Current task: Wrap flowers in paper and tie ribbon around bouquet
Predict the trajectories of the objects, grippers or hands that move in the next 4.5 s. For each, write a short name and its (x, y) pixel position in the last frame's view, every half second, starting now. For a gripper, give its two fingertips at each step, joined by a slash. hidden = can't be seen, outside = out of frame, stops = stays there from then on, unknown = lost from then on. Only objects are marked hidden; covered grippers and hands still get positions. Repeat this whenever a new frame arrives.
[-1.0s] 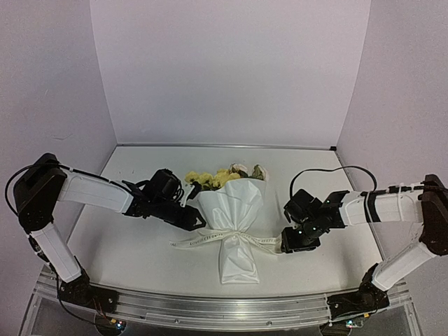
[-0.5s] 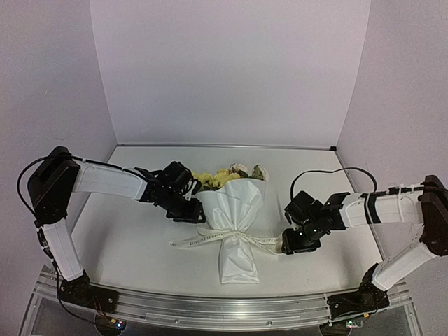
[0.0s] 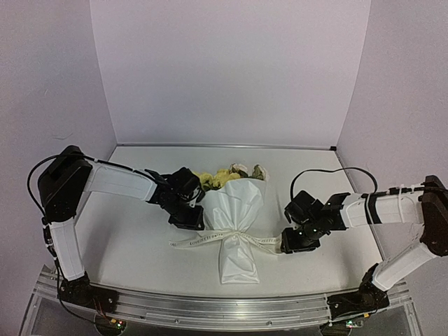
robot's left gripper: (197, 228)/(203, 229) (196, 224)/(197, 224) (190, 222)/(190, 222) (184, 225)/(184, 225) (178, 225)/(178, 225) (178, 225)/(178, 225) (164, 218)/(181, 217) (153, 182)/(179, 179) (145, 161)/(171, 157) (141, 164)/(168, 159)
robot's right gripper: (282, 249)/(294, 248) (282, 249)/(293, 247) (288, 247)/(288, 247) (293, 242)/(293, 242) (292, 240)/(292, 240) (290, 243)/(290, 243) (281, 249)/(299, 246) (277, 230)/(303, 228) (296, 220)/(324, 217) (305, 220)/(333, 216)

